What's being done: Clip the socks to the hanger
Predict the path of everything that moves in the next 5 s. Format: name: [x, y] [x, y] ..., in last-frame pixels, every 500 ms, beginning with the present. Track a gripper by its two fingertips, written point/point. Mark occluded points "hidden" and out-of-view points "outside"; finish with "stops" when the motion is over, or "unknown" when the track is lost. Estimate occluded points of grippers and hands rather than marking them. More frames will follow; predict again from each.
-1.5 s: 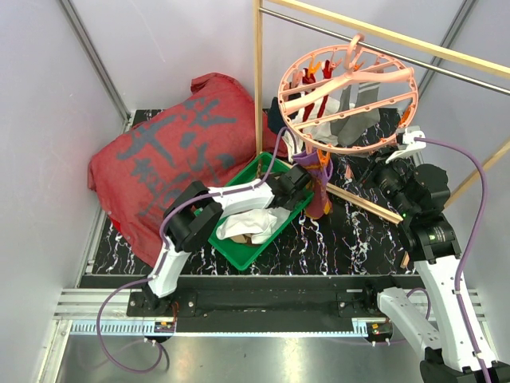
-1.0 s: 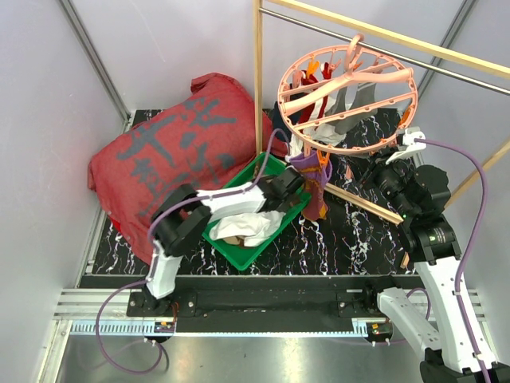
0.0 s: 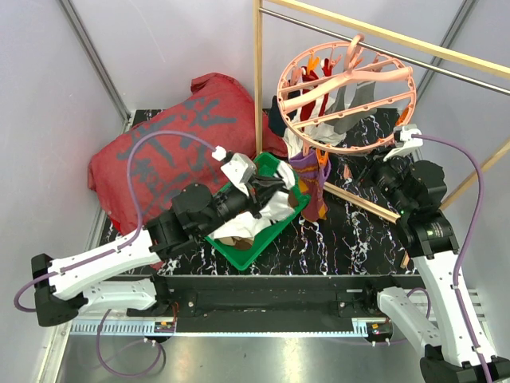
pink round clip hanger: [347, 97] [346, 98] [345, 99] [346, 99] [345, 99] [344, 100] [342, 101] [342, 103] [342, 104] [338, 102] [336, 101]
white sock with black stripes: [278, 199] [304, 209] [331, 219] [335, 213] [335, 208] [335, 207] [329, 204] [320, 198] stops
robot's left gripper: [284, 182]/[284, 182] [339, 196]/[339, 196] [347, 195]/[347, 195] [345, 186]/[345, 186] [344, 181]/[344, 181] [345, 180]/[345, 180] [344, 178]/[344, 178] [330, 171]/[330, 171] stops
robot's right gripper: [346, 155]/[351, 155] [346, 153]/[350, 153] [347, 153]/[351, 153] [348, 153]/[352, 153] [347, 153]/[351, 153] [344, 153]/[352, 153] [341, 154]/[363, 153] [357, 158]/[386, 153] [348, 155]/[371, 148] [343, 153]/[364, 144] [344, 155]/[370, 146]

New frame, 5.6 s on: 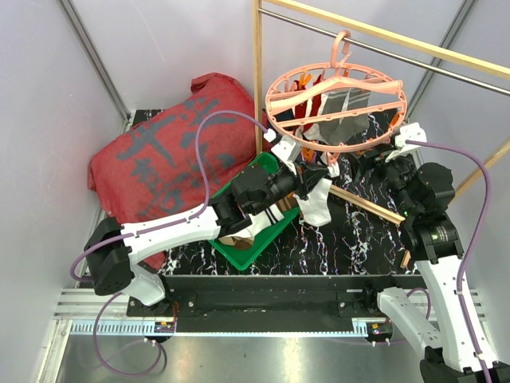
pink round clip hanger: [336, 102] [336, 100] [336, 100] [359, 105] [367, 106] [361, 105] [356, 106] [352, 106] [348, 106] stops
white sock with black stripes: [318, 198] [319, 198] [318, 196] [313, 182] [318, 183] [331, 196] [332, 195] [332, 193] stops
white sock with black stripes: [245, 222] [245, 222] [245, 222] [245, 222] [245, 222] [245, 222] [244, 222] [243, 223] [241, 222] [247, 208] [271, 192]
robot's left gripper: [327, 169]/[327, 169] [327, 169]/[328, 170] [328, 170]/[328, 170] [320, 163]/[320, 163] [321, 148]/[331, 160] [265, 166]/[282, 184] [264, 201]/[276, 211] [273, 208]/[279, 215] [270, 212]/[270, 212] [265, 191]/[265, 191] [270, 170]/[270, 170]
robot's right gripper: [347, 151]/[375, 143] [348, 145]/[374, 137] [355, 141]/[366, 138] [359, 153]/[366, 151] [363, 161]/[369, 160] [360, 160]/[366, 159] stops

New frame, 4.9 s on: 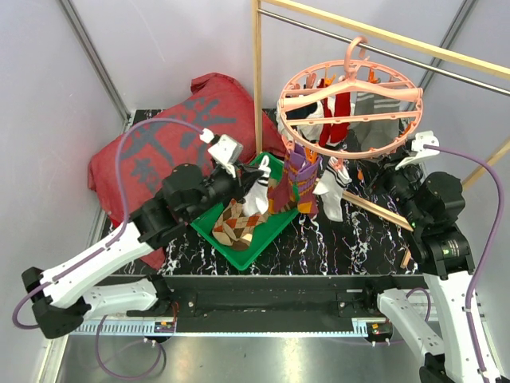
pink round clip hanger: [351, 105] [344, 103] [340, 104] [342, 106] [341, 106] [339, 105] [338, 104] [337, 104] [341, 104] stops
white sock with black stripes: [332, 189] [329, 188] [330, 187] [333, 188] [334, 188] [335, 188] [335, 187] [335, 187] [335, 184] [331, 180] [317, 170]
white sock with black stripes: [257, 190] [305, 199] [340, 209] [343, 204] [345, 202] [346, 202] [346, 203] [346, 203] [349, 203] [348, 201] [337, 196]
robot's left gripper: [264, 171]/[264, 171] [316, 189]/[316, 189] [346, 195]/[346, 195] [353, 183]/[353, 183] [354, 181]/[354, 181] [354, 181]/[354, 181] [356, 183]/[356, 183] [356, 183]/[356, 183] [361, 177]/[361, 177] [360, 176]/[360, 176] [344, 169]/[344, 169]
robot's right gripper: [360, 158]/[366, 157] [357, 154]/[363, 153] [358, 151]/[364, 150] [359, 152]/[365, 152] [363, 154]/[369, 154] [365, 152]/[370, 153] [364, 152]/[369, 153] [363, 154]/[369, 154] [364, 153]/[369, 154] [360, 154]/[385, 157] [377, 156]/[409, 154]

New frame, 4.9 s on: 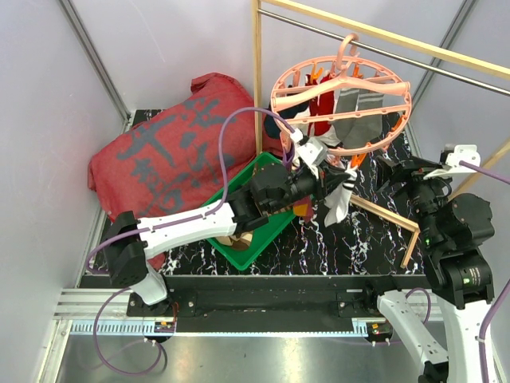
pink round clip hanger: [341, 101] [341, 104] [343, 103] [338, 102] [338, 102] [337, 102] [337, 102] [341, 102] [357, 100] [361, 98] [363, 97]
white sock with black stripes: [319, 174] [312, 161] [311, 160] [306, 159] [303, 158] [300, 158] [302, 162] [310, 175] [322, 183] stops
white sock with black stripes: [339, 197] [331, 193] [330, 192] [325, 192] [316, 190] [311, 188] [314, 188] [323, 192] [333, 194] [330, 191] [330, 190]
robot's left gripper: [348, 173]/[349, 173] [339, 166]/[340, 166] [338, 165]/[339, 166] [332, 165]/[333, 166] [323, 162]/[323, 163] [316, 161]/[316, 162] [316, 164]/[317, 165] [332, 162]/[334, 165] [327, 160]/[340, 177] [264, 165]/[287, 180] [260, 191]/[274, 199]
robot's right gripper: [378, 155]/[410, 155] [361, 158]/[390, 151] [358, 149]/[381, 142] [352, 151]/[378, 143] [350, 152]/[375, 143] [345, 153]/[365, 144] [351, 150]/[365, 144] [359, 155]/[368, 152] [363, 160]/[370, 161] [360, 158]/[366, 159] [360, 159]/[366, 160]

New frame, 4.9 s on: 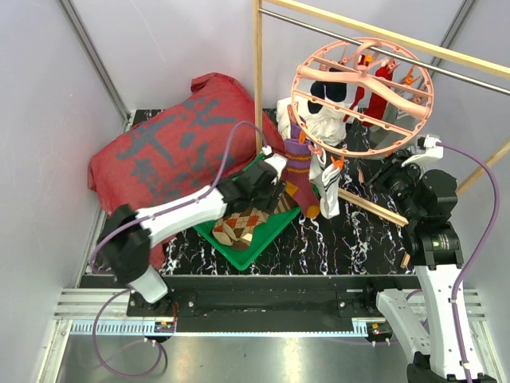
pink round clip hanger: [363, 97] [363, 97] [363, 97] [363, 97] [363, 97] [362, 97] [361, 97] [359, 96] [352, 97] stops
brown argyle sock: [245, 214] [245, 214] [244, 213] [248, 202] [256, 190] [263, 191] [281, 186] [330, 222] [342, 218] [345, 213] [342, 208]
brown argyle sock: [259, 217] [259, 217] [258, 217] [260, 211] [264, 203] [262, 200] [258, 197] stops
robot's left gripper: [258, 194]/[274, 203] [264, 182]/[272, 185] [267, 186]/[267, 187] [263, 159]/[263, 159] [255, 170]/[257, 171] [257, 175]/[257, 175] [274, 159]/[274, 159] [336, 197]/[336, 197] [350, 199]/[350, 199] [354, 191]/[354, 191] [350, 184]/[350, 184]

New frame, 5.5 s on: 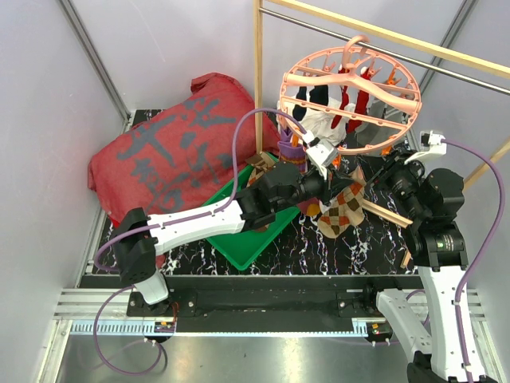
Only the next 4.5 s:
pink round clip hanger: [351, 99] [347, 100] [346, 104] [346, 103] [345, 101] [344, 101] [347, 104] [345, 104] [341, 102] [340, 100]
white sock with black stripes: [321, 180] [321, 180] [320, 179] [314, 172] [306, 167] [303, 166] [307, 170] [308, 177] [311, 179] [304, 175]
white sock with black stripes: [328, 188] [328, 188] [328, 188] [321, 180] [313, 174] [309, 172] [314, 175] [314, 187] [316, 187] [308, 180]
brown argyle sock: [343, 207] [344, 207] [342, 204] [331, 199] [320, 194] [316, 193] [325, 194] [333, 195] [340, 192] [331, 191]
robot's left gripper: [353, 180]/[353, 180] [354, 180]/[354, 180] [351, 176]/[352, 177] [340, 170]/[341, 171] [323, 161]/[324, 162] [317, 164]/[320, 166] [315, 165]/[320, 169] [311, 168]/[321, 180] [301, 158]/[315, 167] [291, 149]/[305, 157]
robot's right gripper: [359, 155]/[364, 155] [357, 155]/[363, 155] [366, 158]/[389, 159] [369, 157]/[396, 156] [350, 163]/[373, 155] [344, 162]/[362, 154] [354, 162]/[357, 160] [355, 161]/[360, 159] [361, 159]/[372, 156] [362, 154]/[364, 154]

